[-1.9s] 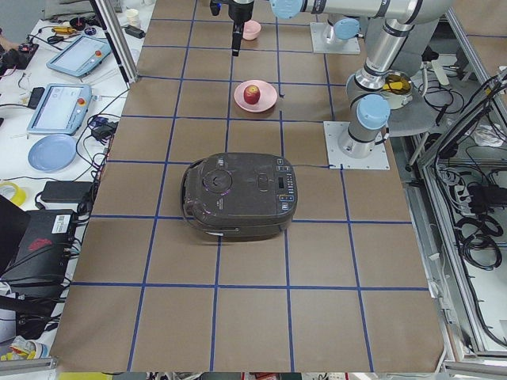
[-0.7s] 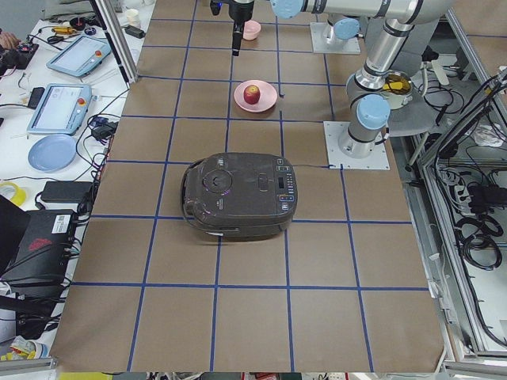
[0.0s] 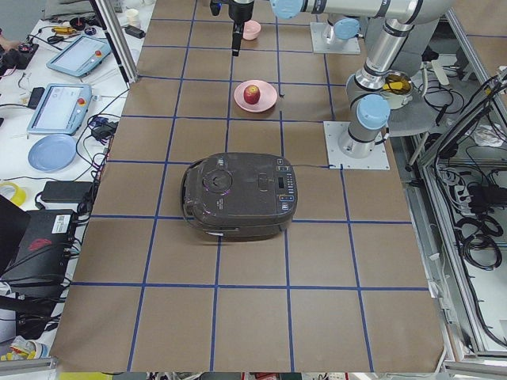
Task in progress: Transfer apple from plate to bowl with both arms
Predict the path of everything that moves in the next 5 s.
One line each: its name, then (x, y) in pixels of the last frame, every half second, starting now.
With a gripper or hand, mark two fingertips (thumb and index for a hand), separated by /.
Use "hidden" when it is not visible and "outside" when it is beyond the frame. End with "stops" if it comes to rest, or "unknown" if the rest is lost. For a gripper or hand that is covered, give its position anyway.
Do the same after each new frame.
red apple: (252, 94) (252, 94) (252, 94) (252, 94) (252, 94) (252, 94) (251, 94) (251, 93) (244, 83) (237, 74) (235, 68)
left gripper (near arm): (235, 56)/(236, 51) (233, 59)/(234, 54) (231, 63)/(232, 56) (235, 72)/(235, 65) (244, 88)/(244, 80) (248, 95)/(248, 87) (249, 97)/(249, 89) (249, 97)/(249, 89) (242, 89)/(242, 80) (236, 80)/(236, 71) (234, 73)/(234, 64)
right gripper (far arm): outside outside outside outside (235, 13)/(235, 8) (237, 16)/(237, 11) (240, 21)/(240, 16) (243, 26)/(243, 21) (243, 28)/(243, 24) (242, 31)/(242, 27) (242, 35)/(242, 31)
human hand: (13, 48)/(20, 44) (10, 49)/(15, 46) (6, 50)/(11, 48) stops

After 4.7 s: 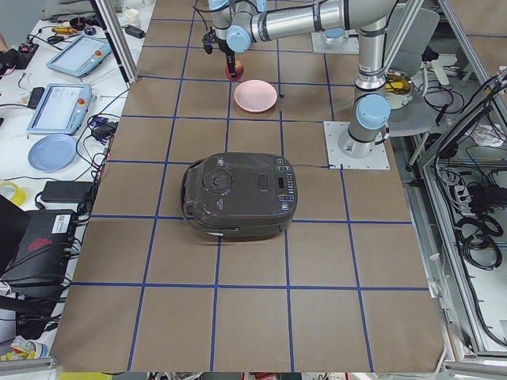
red apple: (234, 70) (236, 66) (237, 61) (239, 57) (240, 53) (244, 50) (247, 48) (247, 51) (247, 55) stops
left gripper (near arm): (233, 76)/(233, 67) (235, 71)/(235, 63) (237, 66)/(237, 58) (239, 62)/(239, 54) (242, 58)/(241, 50) (247, 55)/(246, 47) (250, 52)/(248, 45) (250, 55)/(249, 47) (250, 58)/(249, 51) (252, 44)/(252, 37) (249, 44)/(249, 37)
right gripper (far arm): (242, 32)/(242, 28) (242, 38)/(242, 34) (243, 44)/(243, 40) outside outside outside outside outside outside outside outside

